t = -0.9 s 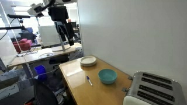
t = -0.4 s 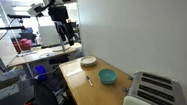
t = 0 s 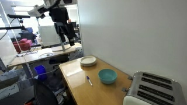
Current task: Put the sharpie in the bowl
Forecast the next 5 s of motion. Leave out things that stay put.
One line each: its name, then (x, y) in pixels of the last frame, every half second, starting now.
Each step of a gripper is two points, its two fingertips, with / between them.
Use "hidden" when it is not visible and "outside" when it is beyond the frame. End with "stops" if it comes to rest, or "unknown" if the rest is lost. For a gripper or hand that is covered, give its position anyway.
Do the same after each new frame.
gripper: (73, 45)/(65, 42) (78, 49)/(67, 48) (84, 57)/(73, 58) (85, 61)/(76, 62) (85, 61)/(75, 63) (85, 68)/(76, 70) (89, 73)/(80, 75) (92, 75)/(84, 77) (92, 76)/(87, 78) (91, 77)/(89, 77) (88, 77)/(86, 77)

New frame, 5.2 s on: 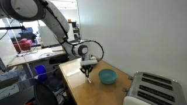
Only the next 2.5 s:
blue and white sharpie marker: (88, 79) (95, 76) (101, 73) (106, 72) (107, 78) (107, 78)
gripper: (88, 76)/(86, 76) (93, 72)/(91, 72) (100, 70)/(99, 71) (105, 72)/(103, 72) (107, 69)/(103, 72) (107, 62)/(100, 65)

